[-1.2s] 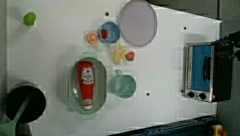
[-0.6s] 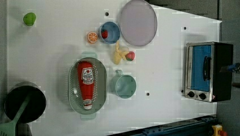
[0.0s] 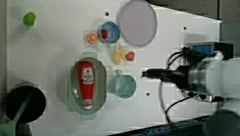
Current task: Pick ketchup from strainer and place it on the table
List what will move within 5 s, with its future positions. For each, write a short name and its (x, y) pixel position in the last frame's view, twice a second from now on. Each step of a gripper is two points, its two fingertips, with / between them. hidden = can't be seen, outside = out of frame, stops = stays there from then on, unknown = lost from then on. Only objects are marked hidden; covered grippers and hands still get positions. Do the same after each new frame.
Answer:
red ketchup bottle: (86, 83) (86, 83) (86, 83) (87, 83) (87, 82) (95, 81) (113, 75) (144, 60) (173, 55) (181, 64) (164, 69)
black robot gripper: (142, 73)/(143, 75) (104, 82)/(107, 84) (87, 82)/(90, 83) (83, 84)/(86, 85) (81, 84)/(84, 85) (89, 82)/(92, 83) (107, 77)/(110, 78) (138, 59)/(143, 63) (169, 53)/(177, 61) (178, 61)/(186, 70) (161, 66)/(169, 75)

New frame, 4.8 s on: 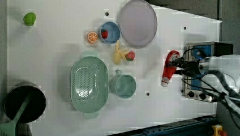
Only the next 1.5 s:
red ketchup bottle: (170, 67) (156, 70) stops
black robot gripper: (167, 64)/(174, 73) (154, 68)/(163, 77) (182, 53)/(192, 65) outside

